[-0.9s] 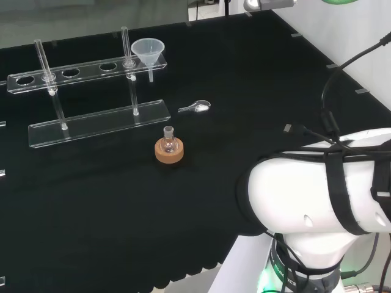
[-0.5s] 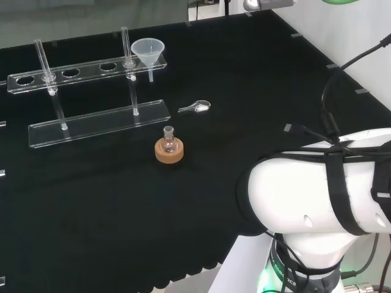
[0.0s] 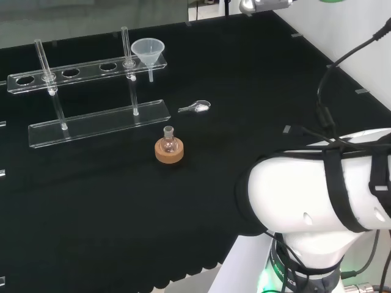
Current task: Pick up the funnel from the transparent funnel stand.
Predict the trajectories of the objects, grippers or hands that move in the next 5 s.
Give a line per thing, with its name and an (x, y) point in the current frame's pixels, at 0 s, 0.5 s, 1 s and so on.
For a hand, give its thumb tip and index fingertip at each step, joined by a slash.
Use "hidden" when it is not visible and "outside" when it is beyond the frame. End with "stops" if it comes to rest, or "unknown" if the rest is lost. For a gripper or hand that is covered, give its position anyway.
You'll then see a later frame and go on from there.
robot hand: outside outside outside (156, 13)/(167, 0) (147, 31)/(155, 3) (139, 46)/(141, 12) (137, 57)/(134, 25) (138, 61)/(134, 31) (139, 64)/(136, 35) (142, 65)/(140, 40) (144, 66)/(143, 43)

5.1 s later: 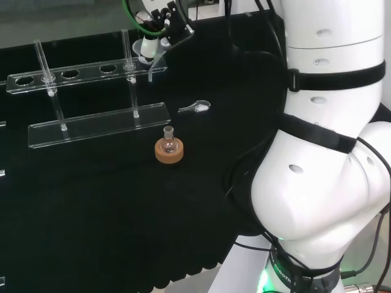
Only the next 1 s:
translucent plastic funnel: (149, 54) (147, 35) (147, 21)
robot hand: (145, 66)/(144, 44) (142, 50)/(141, 27) (141, 37)/(140, 13)

